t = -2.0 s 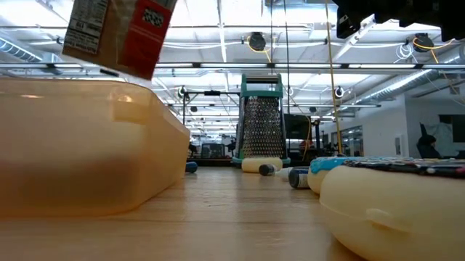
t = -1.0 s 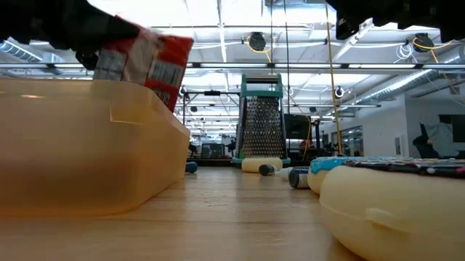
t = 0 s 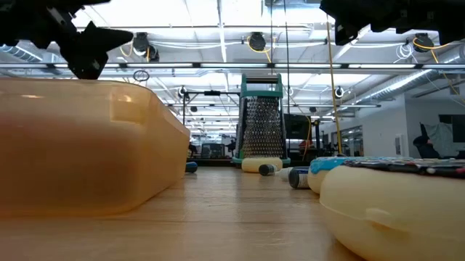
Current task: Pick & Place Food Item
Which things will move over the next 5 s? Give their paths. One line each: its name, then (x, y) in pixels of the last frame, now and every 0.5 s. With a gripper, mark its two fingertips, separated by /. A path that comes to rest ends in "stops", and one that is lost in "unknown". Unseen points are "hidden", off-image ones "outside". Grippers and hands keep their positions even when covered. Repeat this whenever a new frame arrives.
robot's left gripper: (128, 35)/outside outside (148, 21)/outside (159, 38)/(160, 9) (161, 38)/(161, 9) (164, 59)/(165, 36) (161, 73)/(163, 55) (160, 75)/(162, 57) (161, 73)/(163, 52) (177, 54)/(180, 30) (257, 30)/(265, 5)
robot's right gripper: outside/(321, 4) (306, 25)/(303, 29) (293, 66)/(290, 68) (295, 87)/(293, 88) (331, 137)/(332, 136) (361, 156)/(368, 155) (362, 162)/(373, 161) (368, 172)/(379, 171) (369, 169)/(371, 169) (298, 111)/(298, 112) (287, 47)/(284, 50)

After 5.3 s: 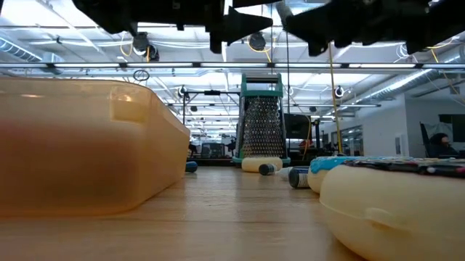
small dark cylindrical item: (285, 14) (276, 3) (276, 3) hidden hidden hidden (254, 9) (195, 75) hidden hidden hidden
robot's left gripper: (271, 22)/outside (276, 14)/outside (279, 11)/outside outside outside outside (250, 6)/(253, 2) (194, 73)/(197, 70) (174, 111)/(177, 109) (158, 137)/(161, 135) (155, 94)/(159, 93)
robot's right gripper: (287, 20)/(284, 24) (287, 5)/(284, 9) (286, 4)/(283, 8) (286, 4)/(283, 8) (286, 3)/(283, 8) (289, 13)/(283, 21) (304, 62)/(297, 69) (309, 64)/(302, 70) stops

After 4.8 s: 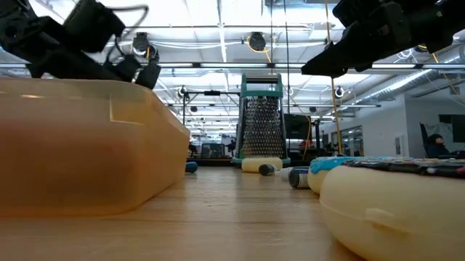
robot's left gripper: (165, 116)/(168, 113) (153, 124)/(157, 123) (155, 128)/(159, 126) (150, 132)/(167, 126) (187, 81)/(193, 59) (187, 73)/(192, 49) (185, 77)/(191, 51) (185, 71)/(188, 42) stops
robot's right gripper: (308, 64)/(302, 70) (308, 64)/(302, 70) (308, 64)/(302, 69) (308, 64)/(302, 69) (317, 69)/(308, 78) (310, 126)/(295, 127) (226, 117)/(223, 115) (193, 142)/(193, 141) (190, 158)/(189, 155) (206, 177)/(203, 173) (209, 180)/(205, 179)

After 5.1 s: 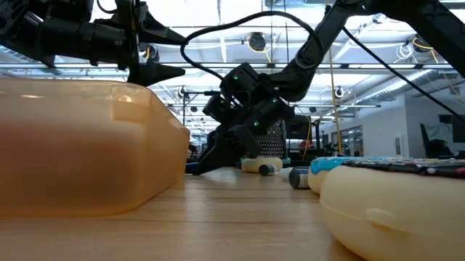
red snack bag: (76, 151) (72, 151) (68, 151) stops
blue marker: (187, 168) (193, 157) (198, 146) (198, 121) (197, 91) (196, 75) (194, 72) (195, 73) (194, 73) (193, 73) hidden
robot's left gripper: (185, 71)/(188, 43) (185, 71)/(188, 43) (185, 71)/(188, 42) (184, 73)/(188, 45) (184, 73)/(189, 51) (194, 85)/(203, 74) (194, 85)/(203, 74) (197, 80)/(201, 73) (199, 70)/(201, 67) (189, 67)/(192, 65) (176, 97)/(180, 96)
robot's right gripper: (206, 179)/(203, 177) (206, 179)/(204, 178) (215, 147)/(213, 147) (218, 112)/(217, 111) (216, 83)/(215, 83) (211, 76)/(210, 76) (209, 73)/(208, 73) (209, 73)/(209, 73) (210, 73)/(209, 74) (216, 77)/(216, 78) (241, 86)/(240, 89)

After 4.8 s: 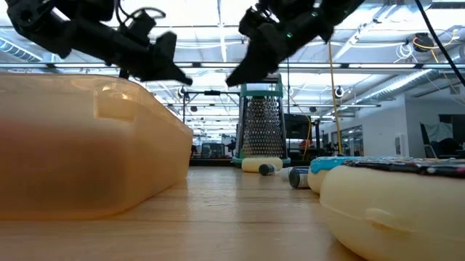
robot's left gripper: (181, 78)/(185, 76) (167, 114)/(171, 113) (162, 120)/(167, 119) (162, 122)/(170, 120) (166, 119)/(180, 112) (170, 118)/(184, 110) stops
robot's right gripper: (231, 80)/(231, 82) (256, 80)/(254, 83) (262, 78)/(260, 80) (262, 78)/(260, 80) (217, 105)/(217, 107) (186, 151)/(186, 146) (184, 154)/(183, 150) (181, 166)/(183, 164) stops

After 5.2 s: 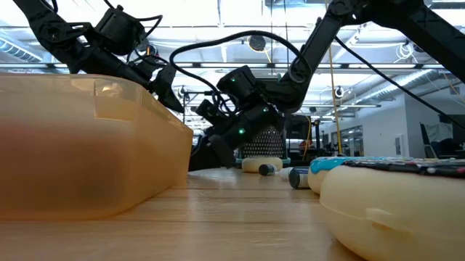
robot's right gripper: (183, 167)/(184, 162) (172, 162)/(170, 156) (177, 180)/(177, 173) (230, 188)/(228, 186) (213, 144)/(214, 144) (189, 171)/(195, 168) (178, 179)/(187, 175) (184, 181)/(188, 179) (200, 177)/(202, 175) (199, 176)/(199, 169) (182, 157)/(182, 153)

